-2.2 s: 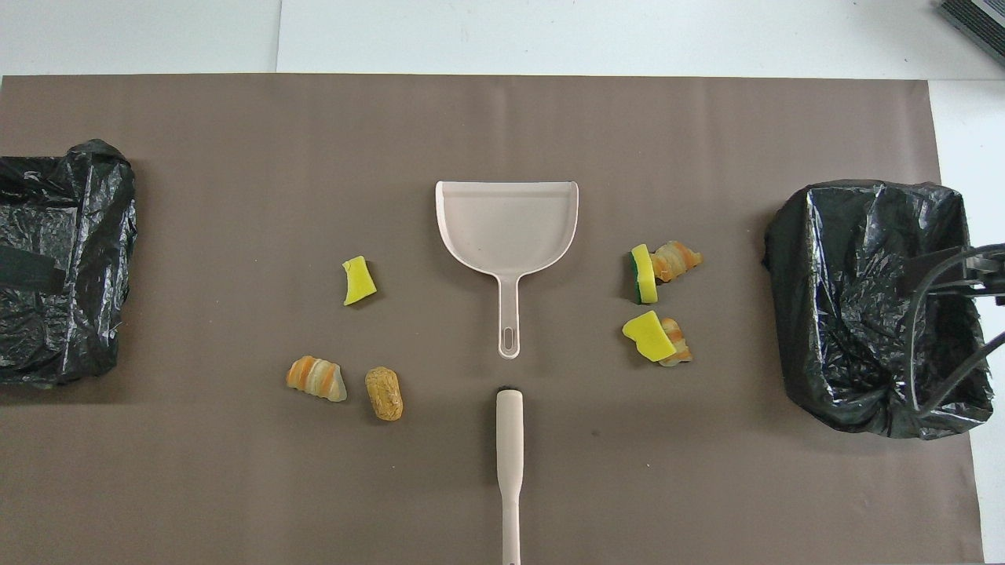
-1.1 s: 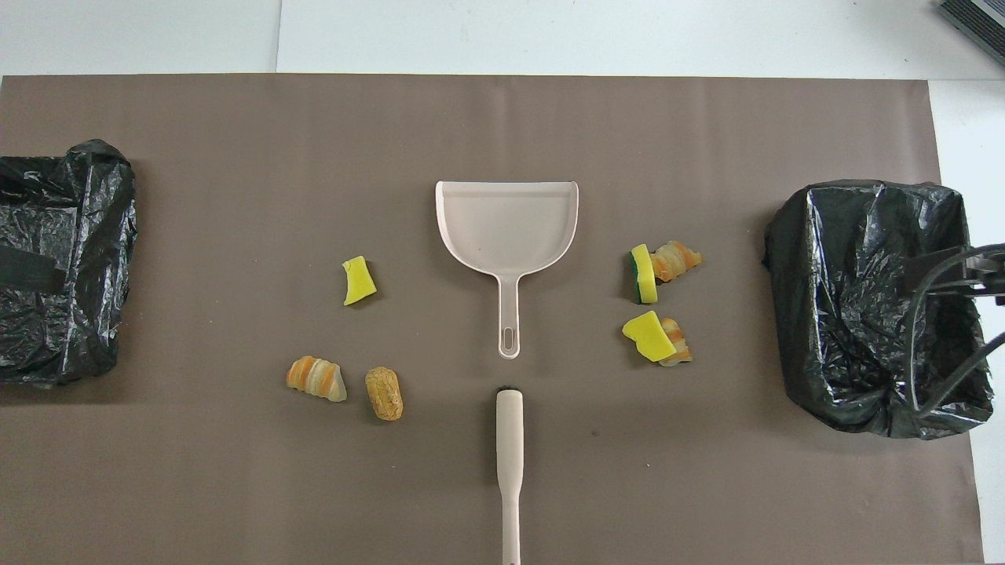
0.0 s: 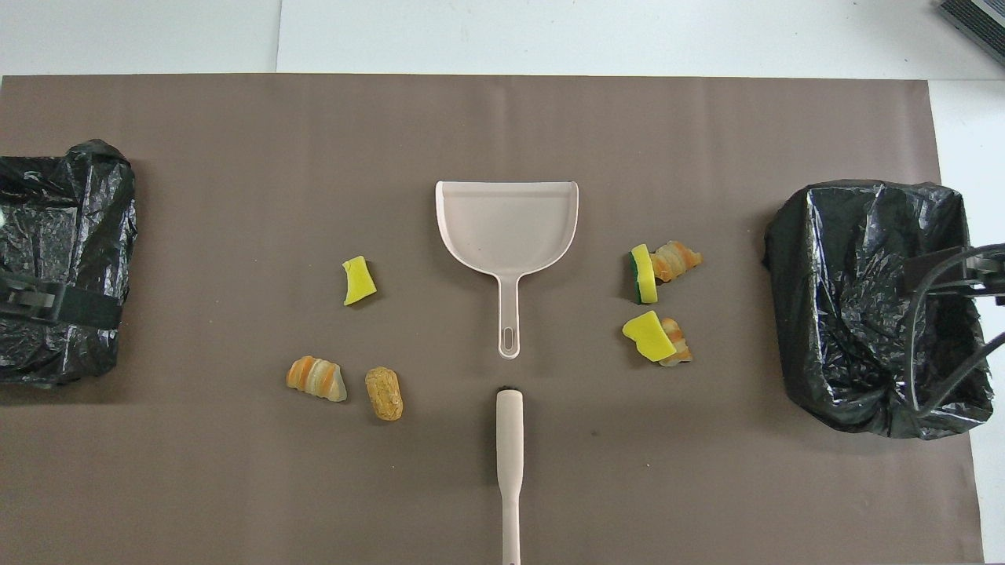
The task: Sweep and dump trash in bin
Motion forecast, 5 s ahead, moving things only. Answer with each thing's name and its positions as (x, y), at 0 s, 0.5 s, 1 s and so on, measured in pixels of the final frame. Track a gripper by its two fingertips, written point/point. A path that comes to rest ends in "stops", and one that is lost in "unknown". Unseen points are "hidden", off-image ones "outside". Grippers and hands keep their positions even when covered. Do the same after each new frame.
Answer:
beige hand brush: (509, 479) (509, 479) (509, 479) (509, 479) (509, 479) (510, 480) (481, 479) (398, 432) (339, 378) (344, 306) (359, 270)
striped croissant piece: (317, 378) hidden (317, 378) (317, 378) (317, 378) (317, 378) (317, 378) (296, 369) (281, 363) hidden hidden
brown bread roll: (385, 394) (385, 394) (385, 394) (385, 394) (385, 394) (385, 394) (385, 394) (345, 372) (316, 356) hidden (314, 353)
robot's left gripper: (170, 337)/(78, 322) (371, 421)/(294, 406) (476, 488)/(406, 475) (534, 541)/(470, 527) (542, 545)/(485, 533) (510, 540)/(493, 537) (447, 536)/(429, 536) (382, 476)/(364, 477) (344, 399)/(325, 400) (345, 327)/(326, 329) (389, 287)/(374, 293)
robot's right gripper: (998, 293)/(905, 286) (998, 293)/(905, 286) (998, 293)/(905, 286) (998, 293)/(905, 286) (1000, 293)/(907, 286) (939, 268)/(852, 268) (734, 261)/(662, 256) (619, 270)/(556, 260) (552, 298)/(491, 293) (548, 313)/(490, 310) (540, 318)/(501, 318)

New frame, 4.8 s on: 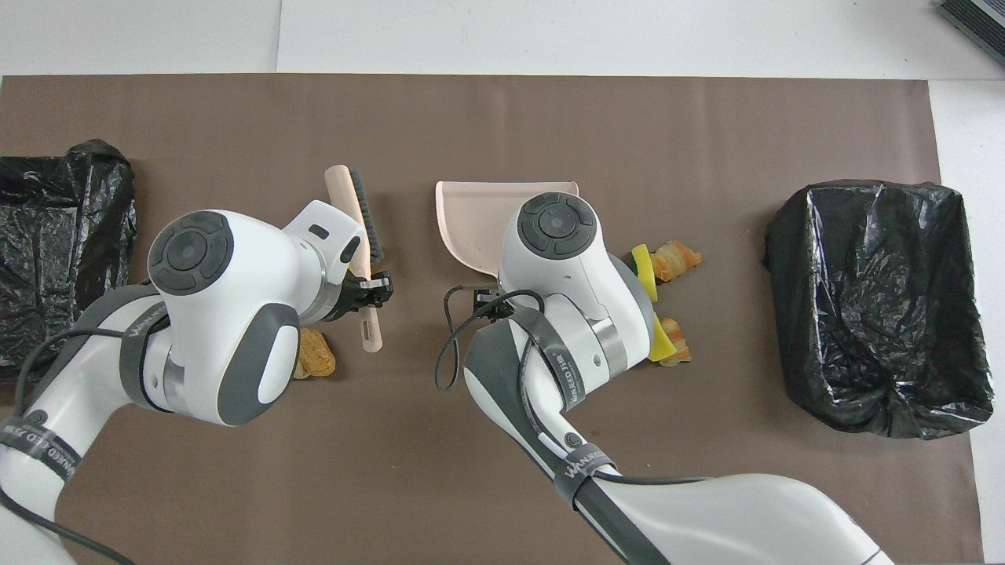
beige dustpan: (507, 243) (511, 243) (524, 228) (550, 223) (548, 267) (545, 297) (534, 304) (533, 306) (503, 337) (510, 347) (510, 344)
beige hand brush: (356, 254) (362, 289) (358, 332) (342, 363) (288, 377) (302, 361) (329, 349) (288, 369) (211, 416) (250, 394) (346, 375)
small yellow sponge piece: hidden hidden hidden hidden hidden hidden (376, 333) (400, 350) (400, 350) (404, 350) (456, 352)
striped croissant piece: hidden hidden hidden hidden hidden hidden hidden (276, 361) (276, 361) (290, 361) (379, 364)
brown bread roll: (314, 353) (314, 353) hidden hidden (314, 353) (314, 353) (314, 353) (314, 353) (314, 353) (321, 353) (410, 369)
robot's left gripper: (376, 300)/(360, 304) (393, 306)/(379, 313) (386, 379)/(371, 388) (326, 411)/(307, 420) (263, 421)/(244, 430) (320, 400)/(302, 407) (351, 388)/(333, 393) (271, 421)/(251, 425) (225, 461)/(205, 467) (286, 426)/(268, 428) (380, 426)/(363, 426)
robot's right gripper: (547, 316)/(495, 315) (529, 320)/(509, 320) (580, 295)/(561, 302) (644, 275)/(635, 294) (635, 289)/(632, 309) (634, 295)/(631, 315) (621, 305)/(618, 325) (620, 305)/(617, 325) (590, 330)/(589, 350) (593, 337)/(592, 357) (593, 337)/(592, 358)

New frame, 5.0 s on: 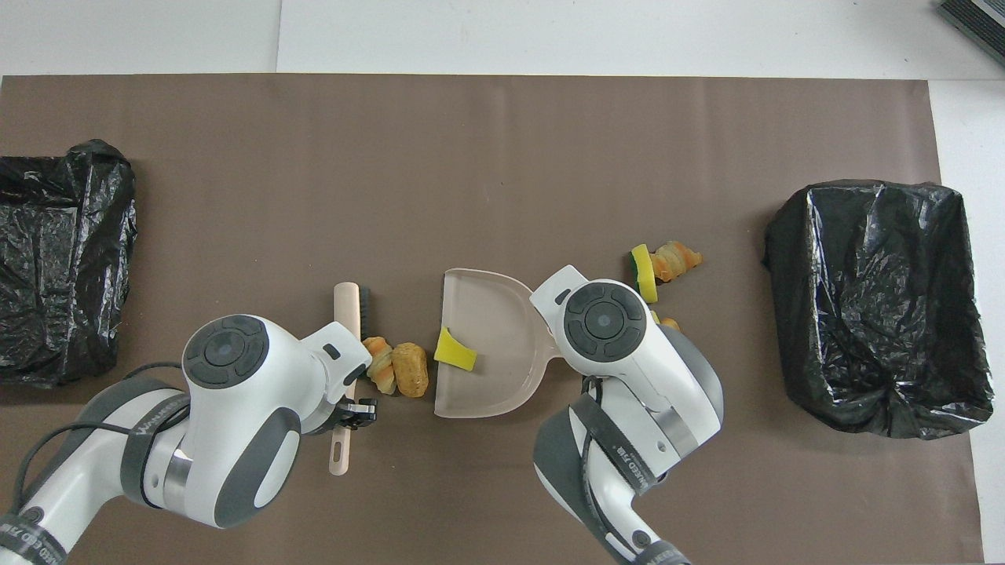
beige dustpan: (510, 344) (510, 344) (510, 344) (510, 342) (582, 286) (713, 235) (886, 250) (971, 289) (973, 299) (975, 306) (949, 277)
beige hand brush: (346, 375) (405, 391) (444, 390) (425, 430) (435, 484) (457, 509) (468, 510) stops
small yellow sponge piece: (455, 352) (498, 352) (507, 320) (509, 319) (593, 266) (727, 220) (891, 231) (992, 269) (966, 276) (919, 281) (898, 279)
striped croissant piece: (378, 364) (436, 379) (477, 389) (480, 382) (542, 327) (661, 281) (832, 296) (955, 336) (923, 350) (902, 356) (897, 356)
brown bread roll: (410, 369) (471, 384) (517, 356) (517, 355) (596, 306) (726, 264) (896, 275) (1000, 309) (975, 315) (926, 315) (902, 314)
robot's left gripper: (379, 426)/(363, 426) (441, 442)/(424, 440) (443, 454)/(425, 453) (433, 500)/(414, 501) (449, 553)/(430, 555) outside outside outside (488, 464)/(418, 469) (356, 360)/(272, 356) (194, 315)/(97, 307)
robot's right gripper: (593, 337)/(592, 358) (593, 337)/(592, 358) (593, 337)/(592, 358) (610, 324)/(607, 345) (675, 298)/(670, 320) (834, 267)/(825, 290) outside outside outside outside outside

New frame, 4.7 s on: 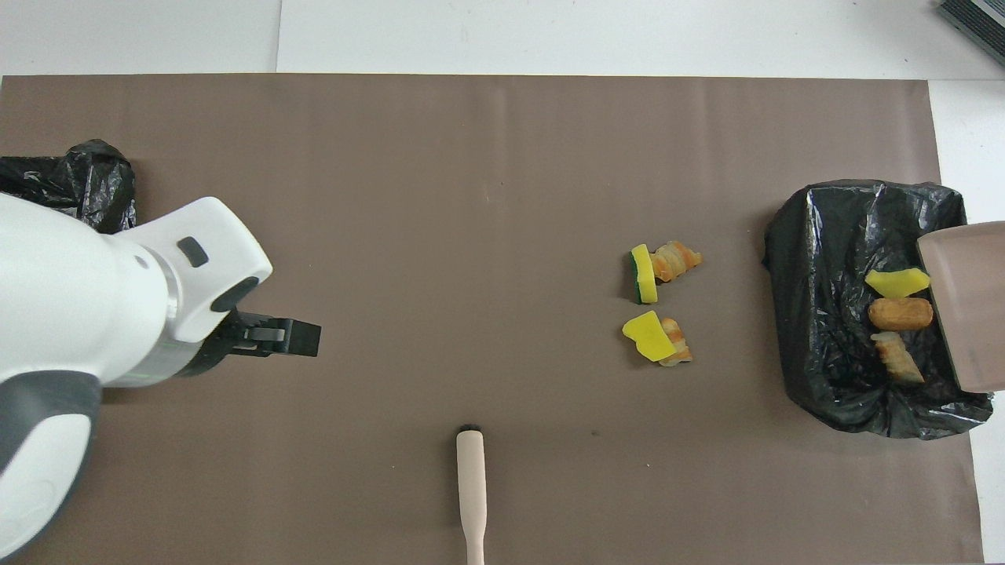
beige dustpan: (975, 308) (933, 258) (891, 209) (788, 180) (602, 179) (473, 224) (459, 229) (458, 240) stops
robot's left gripper: (295, 339)/(207, 333) (149, 297)/(50, 289) (111, 290)/(12, 283) (105, 294)/(5, 288) (93, 295)/outside (90, 295)/outside (90, 295)/outside (90, 295)/outside (90, 295)/outside (90, 295)/outside (144, 298)/(42, 292)
robot's right gripper: outside outside outside (884, 241)/(859, 259) (622, 267)/(598, 270) (479, 304)/(458, 304) (466, 307)/(445, 306) (464, 319)/(442, 318) (501, 307)/(442, 301) (519, 394)/(448, 385) (522, 558)/(454, 555)

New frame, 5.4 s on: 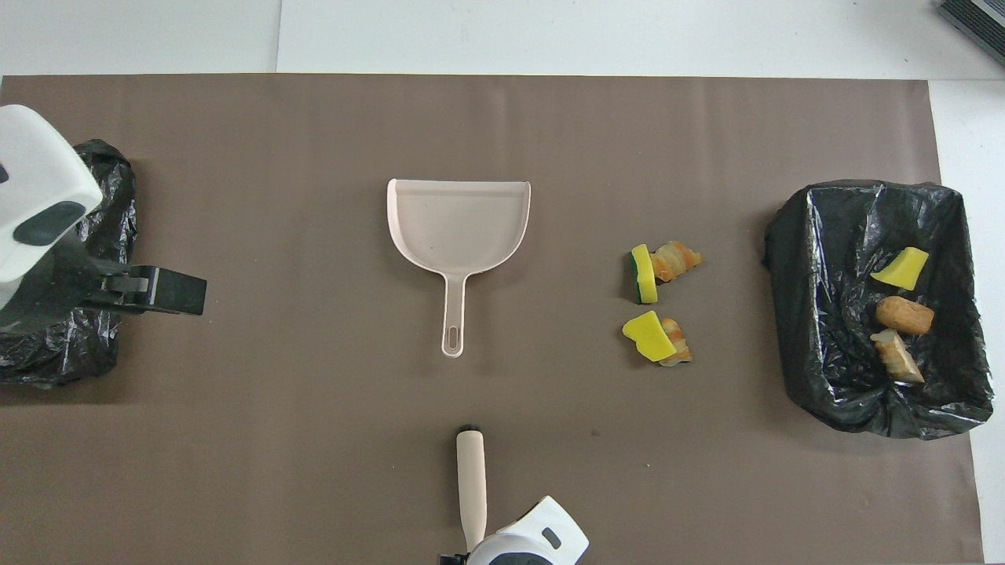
beige dustpan: (458, 242) (458, 242) (458, 242) (458, 242) (458, 242) (458, 239) (452, 235) (467, 278) (481, 314) (471, 325) (467, 327)
beige hand brush: (473, 510) (473, 510) (473, 510) (483, 508) (515, 500) (548, 484) (640, 411) (699, 329) (633, 353) (561, 376) (583, 369)
yellow and green sponge piece: (642, 273) (642, 273) (642, 273) (642, 273) (642, 273) (642, 273) (642, 273) (636, 277) (582, 299) (504, 329) (475, 344)
pointed croissant piece: (675, 261) (675, 261) (675, 261) (675, 261) (675, 261) (675, 261) (675, 261) (664, 266) (610, 287) (535, 314) (507, 318)
flat yellow sponge piece: (649, 336) (649, 336) (649, 336) (649, 336) (649, 336) (649, 336) (649, 336) (648, 335) (623, 344) (584, 360) (584, 350)
robot's left gripper: (255, 285)/(156, 277) (428, 281)/(353, 277) (480, 295)/(420, 288) (477, 298)/(419, 291) (467, 294)/(437, 290) (441, 283)/(423, 276) (384, 272)/(372, 256) (423, 309)/(415, 291) (421, 353)/(415, 334) (410, 357)/(405, 338) (407, 357)/(403, 338)
robot's right gripper: (525, 563)/(462, 562) outside outside outside (546, 554)/(527, 552) (645, 483)/(627, 482) (753, 363)/(735, 368) (734, 351)/(718, 357) (663, 384)/(647, 387) (564, 419)/(548, 420) (676, 395)/(659, 395)

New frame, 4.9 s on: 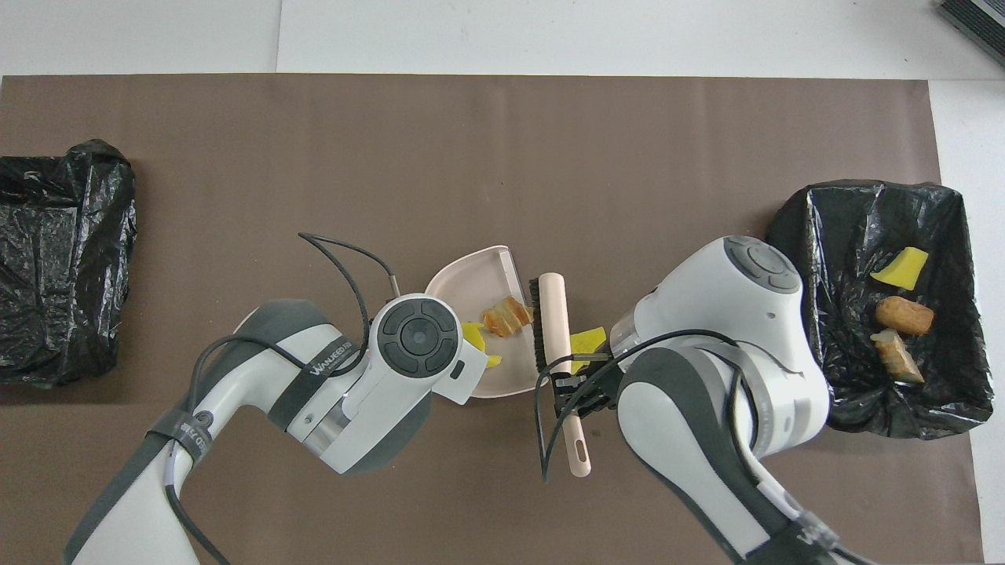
beige dustpan: (468, 326) (465, 331) (453, 345) (444, 355) (441, 356) (441, 354) (431, 346) (376, 305) (243, 244) (32, 218) hidden
beige hand brush: (561, 370) (707, 362) (676, 389) (602, 416) (508, 455) (502, 447) (558, 441) (582, 452) (562, 453) (525, 466) (520, 474)
yellow and green sponge piece: (476, 344) (470, 347) hidden hidden hidden hidden hidden (342, 315) (228, 275) hidden hidden
pointed croissant piece: (507, 317) (504, 321) (496, 336) (484, 343) (439, 326) (431, 318) (422, 310) (369, 271) (234, 211) hidden hidden
flat yellow sponge piece: (584, 350) (583, 350) (583, 350) (558, 350) (481, 338) (472, 328) (465, 327) (413, 286) (282, 221) (37, 197) hidden
small striped croissant piece: hidden (647, 359) (638, 362) (581, 372) (482, 386) hidden (463, 378) (410, 339) (292, 280) (49, 263) hidden
robot's left gripper: (408, 358)/(403, 338) (390, 359)/(388, 339) (382, 368)/(380, 348) (376, 375)/(374, 354) (374, 375)/(373, 354) (371, 364)/(370, 344) (360, 358)/(361, 338) (299, 314)/(299, 293) (100, 262)/(94, 238) outside outside
robot's right gripper: (642, 397)/(626, 396) (746, 422)/(727, 424) (698, 442)/(681, 443) (593, 466)/(578, 466) (511, 497)/(496, 494) (502, 482)/(487, 481) (611, 483)/(594, 484) (613, 498)/(595, 499) (563, 504)/(545, 504) (531, 518)/(514, 518) (530, 523)/(514, 523)

